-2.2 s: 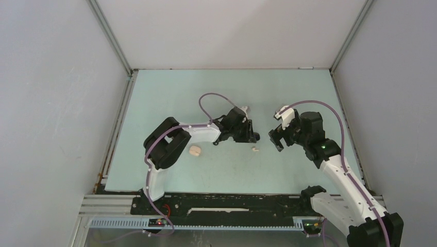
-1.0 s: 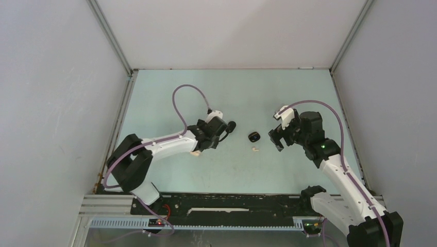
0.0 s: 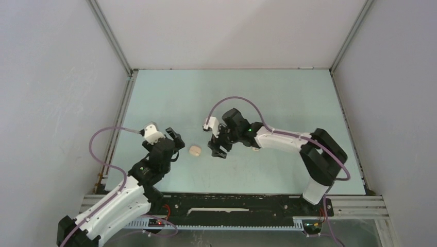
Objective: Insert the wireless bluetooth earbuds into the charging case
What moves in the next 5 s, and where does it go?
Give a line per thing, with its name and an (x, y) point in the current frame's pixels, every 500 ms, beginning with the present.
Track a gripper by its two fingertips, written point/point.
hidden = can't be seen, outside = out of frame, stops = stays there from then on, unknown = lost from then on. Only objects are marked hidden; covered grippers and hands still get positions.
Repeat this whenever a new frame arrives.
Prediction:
pale pink charging case: (195, 151) (195, 151) hidden hidden hidden (241, 164) (242, 166) (244, 166) (241, 162) (245, 162) (244, 159)
robot's left gripper: (163, 143)/(178, 135) (158, 146)/(171, 136) (157, 147)/(170, 136) (157, 146)/(169, 136) (186, 137)/(194, 136) (229, 156)/(234, 167) (240, 161)/(243, 171) (243, 165)/(244, 170) (240, 163)/(241, 166) (245, 163)/(245, 167) (245, 163)/(245, 166)
robot's right gripper: (212, 155)/(216, 142) (194, 155)/(199, 142) (191, 157)/(195, 145) (195, 154)/(197, 147) (225, 154)/(226, 146) (243, 169)/(241, 165) (244, 170)/(241, 167) (247, 165)/(243, 162) (257, 155)/(257, 144) (249, 161)/(249, 153) (252, 163)/(251, 153)

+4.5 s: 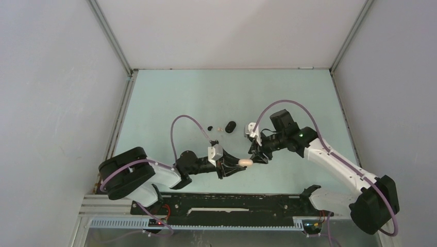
pale pink charging case: (245, 162) (243, 158) (243, 158) (243, 158) (244, 158) (244, 158) (245, 159) (242, 155) (233, 144) (224, 137) (221, 135)
robot's left gripper: (245, 163)/(245, 167) (244, 162)/(245, 165) (243, 159)/(244, 162) (243, 160)/(244, 163) (245, 159)/(245, 163) (245, 160)/(245, 162) (245, 161)/(246, 164) (245, 163)/(246, 165) (233, 148)/(234, 150) (225, 142)/(226, 144) (224, 140)/(225, 142)
robot's right gripper: (248, 161)/(248, 153) (252, 164)/(251, 154) (249, 165)/(248, 157) (247, 162)/(247, 158) (248, 160)/(248, 156) (248, 163)/(247, 155) (246, 159)/(247, 151) (252, 147)/(254, 140) (260, 144)/(261, 138) (258, 145)/(259, 139) (257, 148)/(257, 141)

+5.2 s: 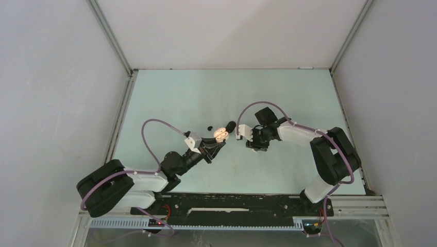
pale pink charging case: (221, 134) (221, 134) (221, 135) (222, 136) (225, 137) (228, 139) (231, 143) (234, 145) stops
pale pink earbud: (255, 149) (255, 150) hidden hidden hidden hidden hidden (236, 146) (234, 146) stops
robot's left gripper: (223, 139)/(225, 141) (223, 139)/(225, 141) (223, 140)/(225, 142) (223, 140)/(225, 142) (224, 142)/(225, 144) (229, 144)/(231, 146) (235, 148)/(236, 150) (235, 153)/(236, 155) stops
robot's right gripper: (255, 149)/(255, 143) (254, 151)/(254, 143) (253, 152)/(252, 145) (252, 151)/(252, 148) (259, 145)/(259, 143) (261, 127)/(261, 124) (244, 134)/(244, 131) (232, 150)/(232, 148) stops

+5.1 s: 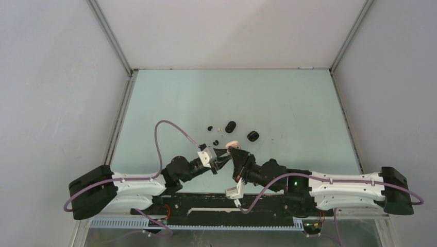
pale pink charging case: (233, 147) (231, 147) (231, 149) (230, 148) (230, 147) (229, 149) (229, 148) (229, 148) (229, 149) (230, 149) (236, 159)
pale pink earbud: (230, 147) (229, 147) (231, 146) (229, 145) (227, 147) (227, 148) (227, 148) hidden hidden (227, 151) (234, 161)
robot's left gripper: (233, 152)/(235, 154) (232, 152)/(234, 155) (232, 154)/(233, 156) (232, 153)/(233, 156) (231, 152)/(232, 155) (230, 153)/(232, 156) (230, 153)/(232, 155) (230, 153)/(232, 155) (230, 154)/(231, 157) (230, 153)/(231, 155) (236, 163)/(237, 165)
robot's right gripper: (229, 149)/(229, 148) (229, 150)/(228, 148) (230, 149)/(229, 148) (228, 147)/(228, 147) (226, 148)/(226, 148) (226, 150)/(225, 149) (227, 151)/(225, 148) (228, 151)/(222, 146) (231, 154)/(223, 149) (238, 153)/(228, 143) (253, 131)/(253, 124)

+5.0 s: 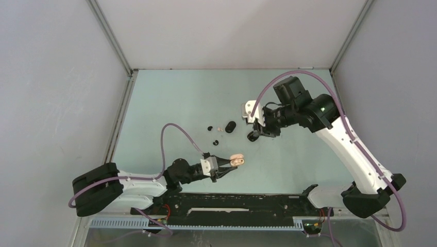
pale pink charging case: (237, 160) (238, 158) (238, 159) (238, 159) (238, 159) (238, 159) hidden hidden (235, 151) (205, 134) (188, 128)
pale pink earbud: (235, 162) (236, 160) (236, 162) (236, 162) (236, 161) (235, 161) hidden hidden (233, 154) (205, 137) (188, 132)
robot's left gripper: (236, 163)/(237, 166) (237, 162)/(238, 164) (238, 163)/(238, 166) (238, 163)/(238, 166) (238, 162)/(238, 165) (238, 161)/(239, 164) (238, 162)/(239, 164) (238, 161)/(239, 164) (235, 156)/(236, 158) (205, 134)/(207, 135) (190, 133)/(193, 133)
robot's right gripper: (254, 135)/(253, 129) (249, 159)/(244, 146) (237, 161)/(233, 147) (234, 162)/(230, 148) (240, 155)/(237, 144) (239, 166)/(235, 156) (237, 168)/(233, 158) (239, 168)/(234, 158) (236, 136)/(236, 126) (230, 124)/(231, 118) (219, 132)/(220, 125)

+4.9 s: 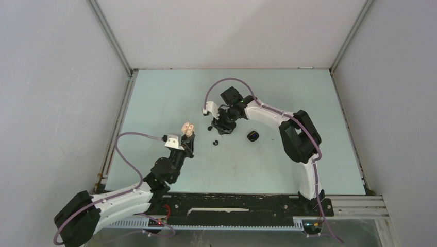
pale pink charging case: (188, 128) (186, 128) (187, 128) (188, 128) (191, 129) (201, 127) (215, 124) (224, 126) (227, 127) stops
pale pink earbud: (188, 132) (186, 131) (187, 131) (188, 131) (191, 132) (201, 130) (214, 128) (223, 129) (225, 131) stops
pale pink earbud: hidden hidden hidden hidden hidden hidden (239, 121) (235, 120) (233, 119) (233, 121) (231, 125)
robot's left gripper: (190, 133)/(193, 134) (190, 132)/(192, 133) (190, 132)/(192, 133) (191, 133)/(193, 133) (193, 134)/(195, 134) (203, 135)/(205, 137) (219, 127)/(221, 128) (228, 131)/(230, 133) (230, 133)/(232, 135) stops
robot's right gripper: (220, 134)/(221, 127) (217, 133)/(218, 125) (218, 133)/(219, 127) (219, 130)/(219, 128) (226, 131)/(226, 129) (229, 111)/(230, 108) (240, 120)/(241, 115) (231, 124)/(232, 120) (231, 119)/(233, 115) (231, 121)/(233, 117) (229, 126)/(231, 122)

